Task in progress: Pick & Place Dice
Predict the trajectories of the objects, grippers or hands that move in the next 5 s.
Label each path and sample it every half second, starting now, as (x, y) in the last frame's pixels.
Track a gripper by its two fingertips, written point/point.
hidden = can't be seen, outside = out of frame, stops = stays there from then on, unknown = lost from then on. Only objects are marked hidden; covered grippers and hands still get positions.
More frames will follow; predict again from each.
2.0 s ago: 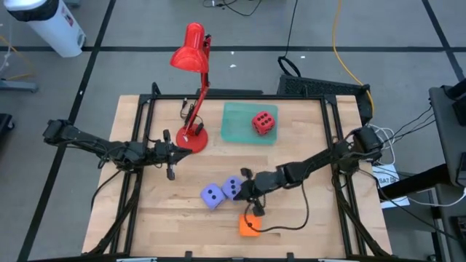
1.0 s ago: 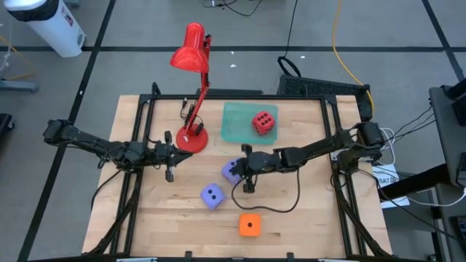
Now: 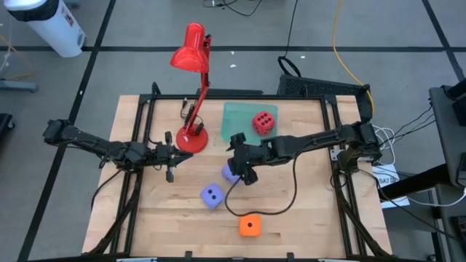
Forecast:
robot's right gripper: (232, 168)/(227, 149) (235, 174)/(226, 156) (235, 177)/(225, 161) (237, 179)/(224, 164) (239, 176)/(225, 162) (237, 174)/(227, 159) (247, 172)/(241, 155) (243, 171)/(234, 154) (229, 163)/(230, 143) (231, 168)/(237, 149) (232, 171)/(238, 153)

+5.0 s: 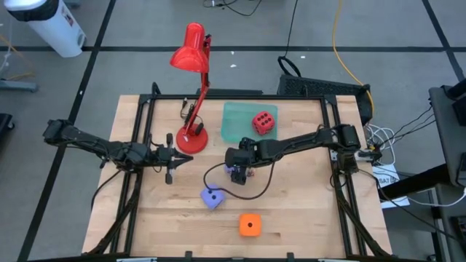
purple die: (235, 167) (237, 170) (238, 173) (241, 171) (244, 166) (241, 130) (238, 120) stops
small multicoloured trinket: (249, 172) hidden hidden hidden (264, 172) stops
robot's left gripper: (193, 158)/(193, 159) (193, 158)/(193, 159) (193, 158)/(193, 159) (193, 158)/(193, 159) (193, 158)/(193, 159) (193, 157)/(193, 158) (193, 157)/(193, 159) (198, 152)/(198, 153) (214, 136)/(214, 136) (233, 124)/(233, 124) (236, 123)/(236, 123)
robot's right gripper: (232, 171)/(238, 153) (237, 175)/(241, 158) (249, 184)/(245, 166) (252, 186)/(247, 169) (246, 179)/(242, 160) (238, 135)/(242, 116) (234, 127)/(238, 109) (233, 131)/(234, 112) stops

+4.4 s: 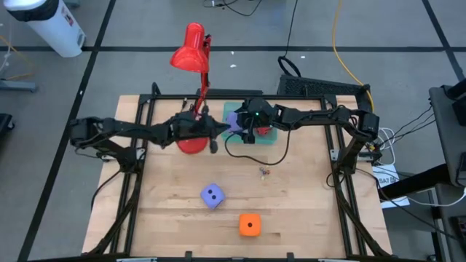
robot's left gripper: (231, 126)/(231, 126) (236, 123)/(236, 123) (236, 124)/(236, 124) (215, 129)/(215, 129) (190, 137)/(190, 137) (190, 139)/(190, 139) stops
robot's right gripper: (233, 131)/(234, 112) (233, 131)/(234, 113) (232, 132)/(233, 113) (242, 124)/(246, 105) (262, 139)/(264, 121) (273, 150)/(273, 133) (266, 166)/(265, 146) (267, 195)/(265, 172) (254, 220)/(254, 197) (250, 234)/(251, 212) (251, 238)/(252, 215)

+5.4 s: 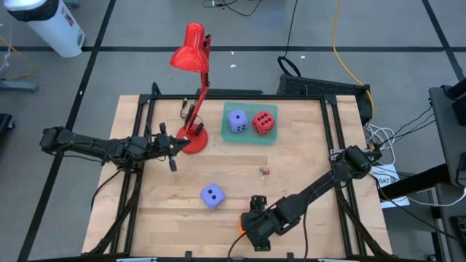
orange die: (249, 224) (249, 224) hidden (246, 222) (240, 210) (240, 180) (244, 139) (246, 125) (245, 130) stops
robot's right gripper: (250, 238)/(249, 215) (252, 238)/(251, 216) (257, 236)/(254, 215) (246, 232)/(244, 211) (241, 221)/(239, 200) (233, 189)/(233, 167) (242, 130)/(248, 111) (247, 136)/(250, 119) (246, 142)/(248, 124) stops

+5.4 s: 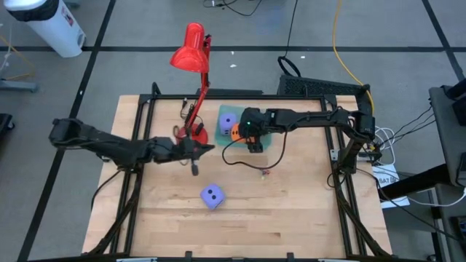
robot's left gripper: (215, 146)/(215, 146) (239, 139)/(239, 139) (243, 136)/(243, 136) (240, 137)/(240, 137) (239, 133)/(239, 133) (211, 138)/(211, 138) (193, 139)/(193, 139) (187, 140)/(187, 140) (181, 139)/(181, 139) stops
robot's right gripper: (244, 143)/(244, 125) (242, 142)/(241, 123) (241, 143)/(240, 125) (240, 143)/(239, 124) (240, 142)/(240, 123) (249, 141)/(250, 122) (263, 158)/(261, 138) (265, 161)/(262, 141) (265, 162)/(262, 143) (266, 171)/(262, 150) (265, 169)/(262, 148)

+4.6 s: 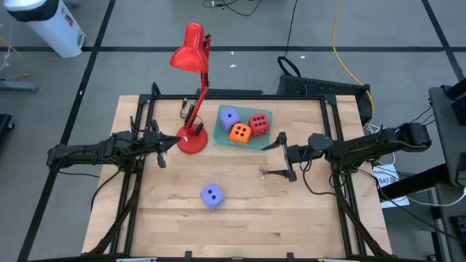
robot's left gripper: (181, 138)/(181, 139) (181, 138)/(181, 138) (181, 136)/(181, 137) (181, 136)/(181, 137) (181, 136)/(181, 137) (181, 137)/(181, 137) (182, 140)/(182, 141) (189, 149)/(189, 154) (204, 170)/(201, 183) (219, 190)/(209, 210) (223, 192)/(210, 208)
robot's right gripper: (266, 171)/(262, 150) (264, 166)/(262, 145) (264, 165)/(262, 144) (261, 167)/(262, 145) (239, 175)/(239, 154) (232, 179)/(230, 157) (246, 165)/(247, 150) (273, 147)/(273, 146) stops

